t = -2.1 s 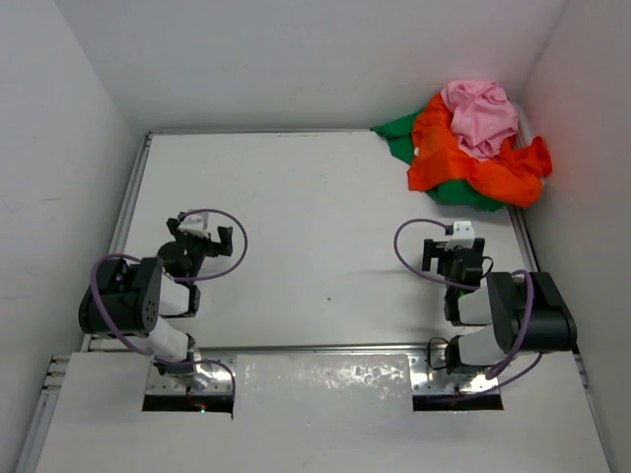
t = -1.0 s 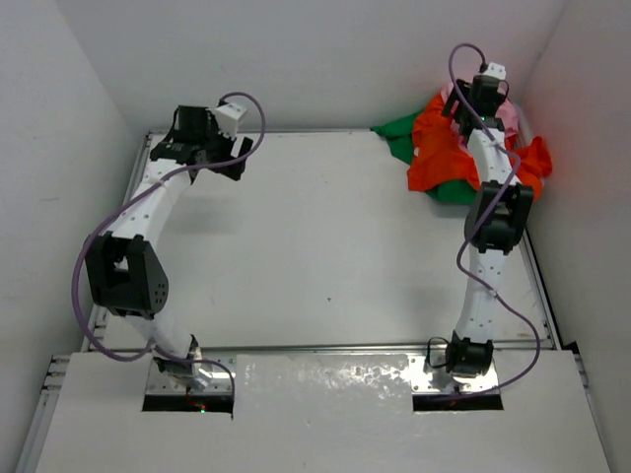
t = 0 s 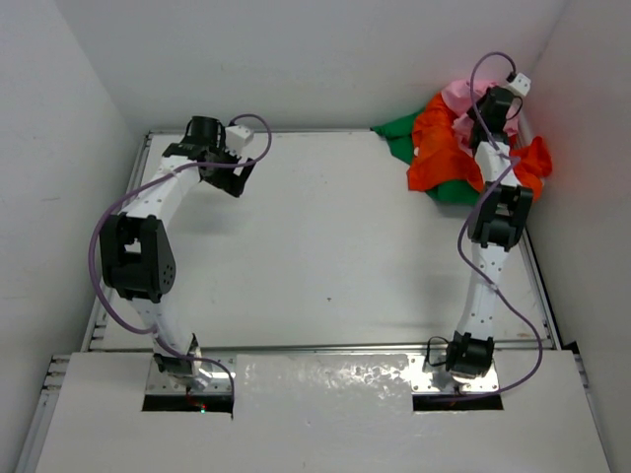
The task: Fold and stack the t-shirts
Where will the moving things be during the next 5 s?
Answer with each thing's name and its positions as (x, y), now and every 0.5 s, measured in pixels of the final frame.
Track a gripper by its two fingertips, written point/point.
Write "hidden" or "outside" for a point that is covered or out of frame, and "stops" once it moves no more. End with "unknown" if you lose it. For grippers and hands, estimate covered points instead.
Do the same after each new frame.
pink t-shirt: (479, 116) (424, 153) (369, 191) (322, 220) (310, 229) (312, 230) (334, 248) (348, 251) (351, 247) (351, 250) (342, 228)
robot's left gripper: (216, 176)/(240, 191) (213, 171)/(239, 185) (178, 138)/(214, 148) (161, 134)/(199, 142) (228, 186)/(250, 198) (207, 177)/(231, 179) (218, 171)/(242, 179) (290, 171)/(308, 182) (293, 192)/(297, 194) (288, 204)/(288, 204) (265, 185)/(265, 185)
robot's right gripper: (479, 98)/(479, 98) (470, 61)/(470, 61) (458, 23)/(458, 23) (307, 83)/(319, 84) (338, 183)/(340, 183) (266, 279)/(281, 259) (334, 308)/(335, 305) (372, 268)/(398, 254) (373, 285)/(400, 277) (382, 296)/(409, 295) (394, 280)/(394, 280)

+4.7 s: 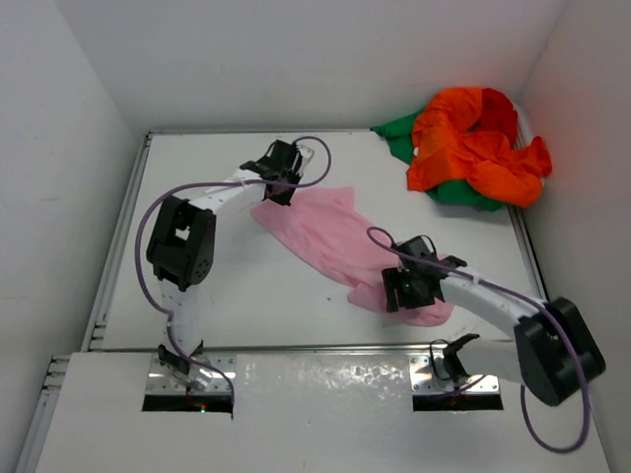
pink t-shirt: (351, 253) (334, 206) (327, 212) (317, 225) (314, 230) (321, 212) (325, 183) (312, 158) (304, 167) (306, 132) (315, 111)
robot's left gripper: (281, 198)/(281, 198) (248, 149)/(248, 149) (210, 128)/(210, 128) (218, 237)/(218, 237) (216, 234)/(216, 234) (215, 233)/(215, 233) (194, 103)/(194, 103) (180, 127)/(180, 127) (165, 104)/(165, 104) (182, 49)/(182, 49) (190, 92)/(190, 92)
robot's right gripper: (388, 307)/(408, 306) (377, 203)/(377, 203) (382, 191)/(386, 189) (378, 239)/(398, 237) (380, 278)/(398, 283) (384, 264)/(384, 264) (382, 102)/(382, 102) (395, 158)/(395, 158) (392, 118)/(392, 118) (395, 43)/(395, 43) (394, 89)/(394, 89)

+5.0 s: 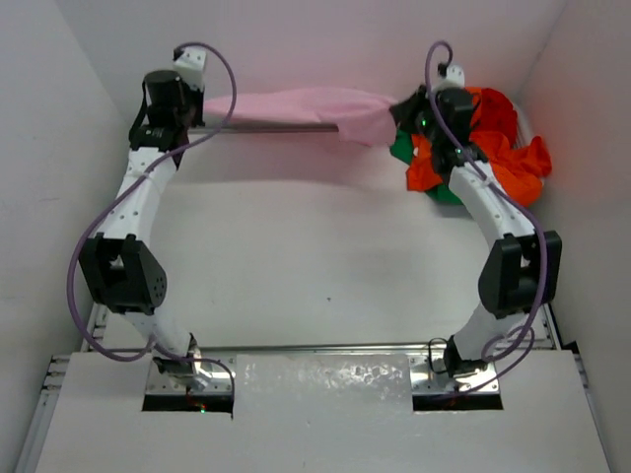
pink t-shirt: (315, 110) (304, 206) (301, 225) (301, 224) (301, 223) (301, 222) (305, 243) (306, 234) (305, 228) stops
robot's left gripper: (191, 102)/(191, 102) (197, 249)/(197, 249) (195, 277)/(195, 277) (199, 269)/(199, 269) (199, 270)/(199, 270) (197, 269)/(197, 269) (188, 279)/(188, 279) (196, 235)/(196, 235) (202, 232)/(202, 232) (203, 230)/(205, 231) (161, 201)/(182, 203)
robot's right gripper: (393, 104)/(393, 104) (381, 252)/(381, 252) (384, 270)/(385, 270) (380, 244)/(400, 246) (373, 291)/(391, 292) (374, 291)/(374, 291) (387, 321)/(387, 321) (385, 274)/(385, 274) (388, 256)/(388, 256) (389, 254)/(390, 254) (393, 232)/(413, 235)

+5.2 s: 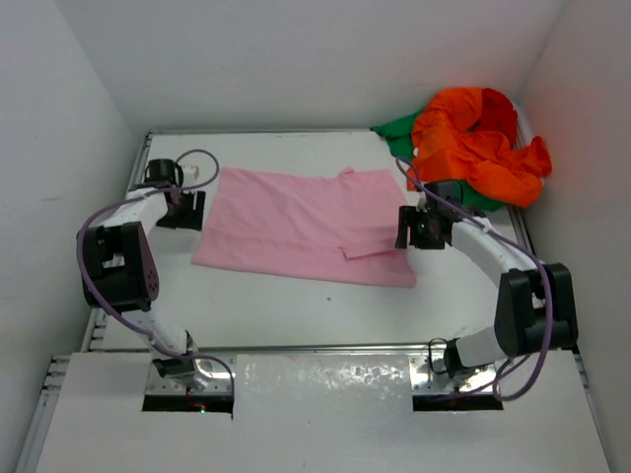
pink t-shirt: (305, 227) (305, 225) (305, 243) (306, 259) (306, 259) (306, 259) (306, 262) (305, 269) (305, 276) (305, 282) (305, 283)
robot's left gripper: (177, 227)/(197, 229) (202, 247)/(204, 247) (193, 285)/(194, 285) (160, 242)/(181, 249) (189, 204)/(207, 205) (203, 203)/(219, 203) (214, 209)/(214, 209) (204, 213)/(204, 213) (203, 257)/(203, 257) (199, 248)/(199, 248) (191, 257)/(198, 263)
robot's right gripper: (397, 243)/(417, 246) (401, 275)/(405, 276) (412, 301)/(412, 301) (419, 265)/(440, 272) (387, 180)/(403, 185) (371, 185)/(385, 191) (373, 196)/(373, 196) (389, 215)/(389, 215) (395, 262)/(395, 262) (396, 254)/(396, 254) (397, 267)/(397, 267)

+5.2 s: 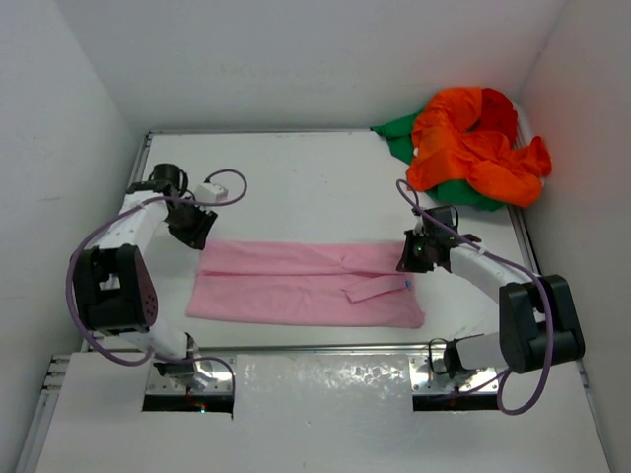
robot's left gripper: (198, 242)/(204, 248) (217, 268)/(221, 272) (299, 199)/(306, 210) (349, 247)/(354, 253) (352, 252)/(356, 255) (348, 258)/(352, 262) (350, 257)/(350, 257) (338, 265)/(338, 265) (340, 260)/(340, 260) (343, 257)/(343, 257) (344, 256)/(344, 256)
robot's right gripper: (397, 267)/(397, 267) (397, 268)/(397, 268) (396, 270)/(396, 270) (393, 270)/(393, 270) (393, 271)/(393, 271) (393, 271)/(393, 271) (396, 267)/(396, 267) (393, 279)/(398, 280) (393, 269)/(399, 270) (384, 247)/(396, 249) (383, 257)/(391, 258)

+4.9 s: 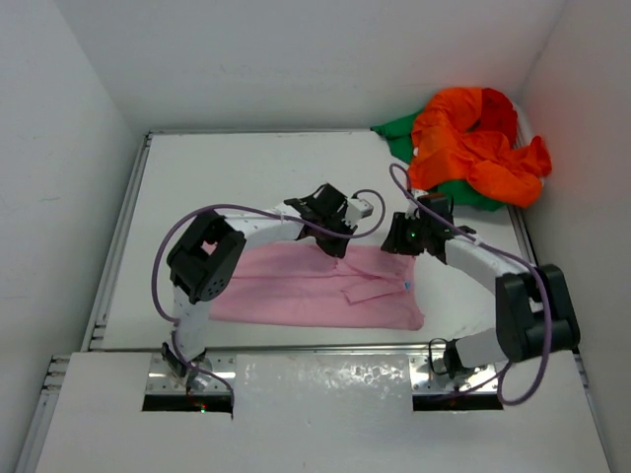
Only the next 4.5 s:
pink t-shirt: (305, 285) (305, 285) (301, 284) (301, 284) (301, 284) (301, 284) (300, 283) (294, 272) (287, 238) (289, 225)
robot's left gripper: (344, 256)/(344, 256) (344, 257)/(344, 257) (345, 255)/(345, 255) (341, 251)/(341, 251) (334, 243)/(345, 258) (314, 214)/(329, 230) (186, 235)/(208, 240) (183, 241)/(206, 245) (159, 222)/(186, 226) (174, 240)/(198, 242)
robot's right gripper: (382, 246)/(389, 247) (383, 261)/(390, 263) (390, 258)/(390, 258) (398, 256)/(398, 256) (399, 251)/(399, 251) (400, 256)/(408, 259) (403, 302)/(420, 309) (402, 303)/(402, 303) (373, 186)/(378, 187) (362, 147)/(378, 152)

